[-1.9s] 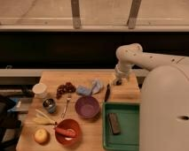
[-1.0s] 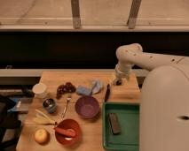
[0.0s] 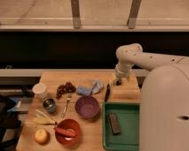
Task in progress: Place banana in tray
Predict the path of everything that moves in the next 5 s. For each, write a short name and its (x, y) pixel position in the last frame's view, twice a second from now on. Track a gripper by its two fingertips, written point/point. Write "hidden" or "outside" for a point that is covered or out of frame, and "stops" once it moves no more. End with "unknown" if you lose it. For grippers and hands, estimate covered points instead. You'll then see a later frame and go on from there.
robot's right gripper: (112, 84)/(127, 81) (107, 83)/(122, 78) (87, 86)/(100, 77) (70, 94)/(81, 81) (70, 94)/(81, 81) (62, 103)/(73, 88) (56, 110)/(67, 95) (55, 113)/(66, 97) (52, 116)/(63, 101) (51, 119)/(62, 104) (51, 124)/(62, 109)

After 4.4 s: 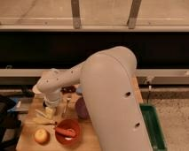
peeled banana: (44, 119) (44, 119) (44, 119) (44, 119) (46, 116) (49, 114) (59, 105) (80, 98) (96, 99) (102, 100) (110, 102)
small metal cup: (50, 106) (50, 106) (50, 106) (50, 106) (50, 106) (50, 106) (53, 105) stops
robot's right gripper: (51, 119)/(62, 103) (51, 123)/(62, 108) (50, 127)/(61, 112) (51, 126)/(59, 115) (54, 121)/(55, 119) (58, 116)/(59, 115) (71, 105)/(71, 104) (90, 101)/(91, 100) (109, 107)/(110, 107) (110, 108)/(111, 108) (115, 109)/(116, 109)

